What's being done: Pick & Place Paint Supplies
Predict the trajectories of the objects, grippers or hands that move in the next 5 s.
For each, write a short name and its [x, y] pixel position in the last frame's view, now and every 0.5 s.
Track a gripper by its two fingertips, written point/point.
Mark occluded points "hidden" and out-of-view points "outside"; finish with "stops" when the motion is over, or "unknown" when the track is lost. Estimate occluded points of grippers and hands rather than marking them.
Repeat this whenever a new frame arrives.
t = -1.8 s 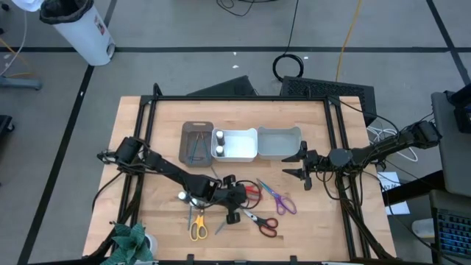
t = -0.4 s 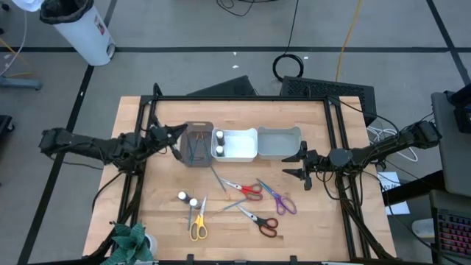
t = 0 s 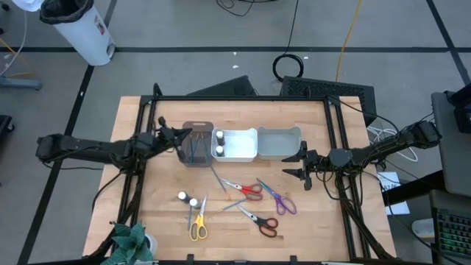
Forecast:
robot's left gripper: [193, 129]/[193, 129] [195, 134]/[196, 134] [195, 133]/[196, 134] [191, 127]/[195, 133] [192, 125]/[199, 136] [194, 131]/[200, 143] [200, 148]/[200, 163] [189, 172]/[187, 186] [182, 190]/[179, 204] [185, 190]/[183, 204] [185, 193]/[184, 199]

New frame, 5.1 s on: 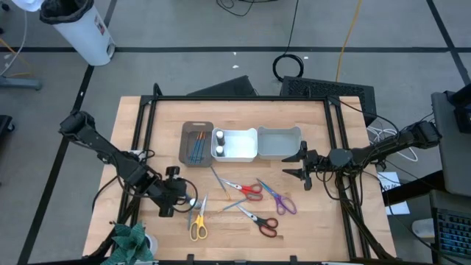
dark paint bottle with white cap: [185, 197] [195, 177] [216, 150] [236, 137] hidden hidden [241, 140] stops
robot's left gripper: [185, 193]/[184, 199] [190, 177]/[190, 184] [212, 137]/[213, 145] [240, 130]/[241, 137] [243, 131]/[244, 136] [244, 132]/[245, 137] [243, 126]/[245, 135] [218, 114]/[222, 128] [202, 151]/[199, 167] [186, 157]/[183, 173] [188, 178]/[184, 191]

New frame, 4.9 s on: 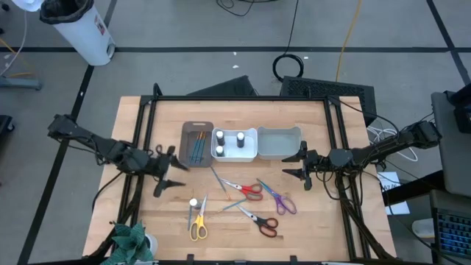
blue paintbrush: [190, 215] [190, 215] [190, 215] [193, 213] [195, 212] [200, 208] [195, 210] [194, 210] [197, 205] stops
yellow scissors: [199, 222] [199, 222] [199, 222] [204, 222] [209, 222] [218, 220] stops
robot's left gripper: [191, 171]/[187, 185] [184, 185]/[181, 196] [192, 192]/[188, 200] [195, 192]/[191, 199] [191, 195]/[189, 198] [186, 196]/[185, 197] [183, 200]/[183, 200] [185, 204]/[185, 204] [188, 198]/[188, 198] [188, 188]/[185, 197] [186, 188]/[182, 197]

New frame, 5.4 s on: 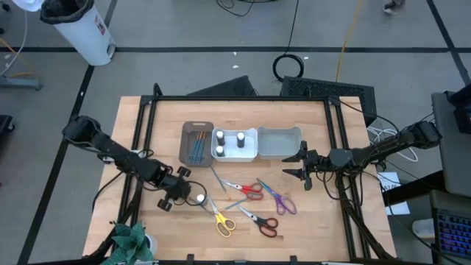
blue paintbrush: [199, 205] [197, 208] [194, 211] [193, 193] [195, 155] [197, 141] [199, 137] [198, 139] [195, 145] stops
robot's left gripper: [183, 193]/[182, 195] [180, 195]/[180, 195] [181, 200]/[181, 200] [189, 192]/[189, 192] [195, 157]/[195, 157] [184, 147]/[184, 147] [186, 148]/[186, 148] [183, 146]/[188, 149] [189, 147]/[196, 155] [207, 177]/[205, 189] [199, 196]/[194, 207]

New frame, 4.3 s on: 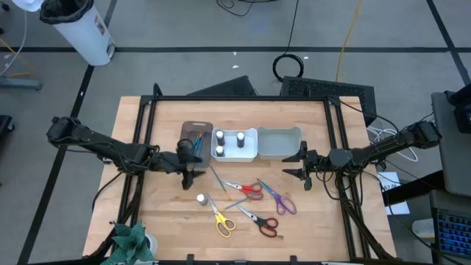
gray paint bottle with white cap: [202, 199] [202, 199] [202, 199] [202, 199] [203, 198] [214, 191] [231, 153] [238, 144] [241, 149] stops
robot's left gripper: [204, 161]/[206, 172] [199, 193]/[194, 205] [200, 194]/[196, 206] [205, 192]/[200, 207] [206, 192]/[203, 203] [216, 186]/[215, 193] [231, 148]/[232, 155] [239, 138]/[240, 144] [242, 144]/[243, 149] [241, 143]/[244, 152] [240, 138]/[242, 149]

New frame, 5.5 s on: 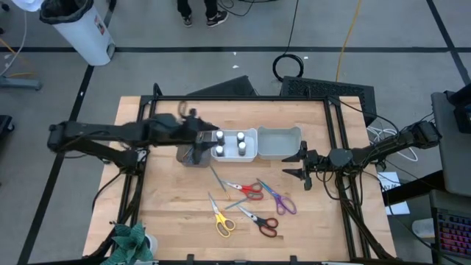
robot's left gripper: [220, 128]/[222, 142] [184, 126]/[184, 140] [192, 145]/[192, 156] [211, 171]/[207, 182] [214, 182]/[207, 197] [215, 182]/[208, 198] [218, 166]/[213, 182] [224, 140]/[224, 155] [234, 147]/[233, 162] [231, 186]/[225, 202] [232, 220]/[224, 235]

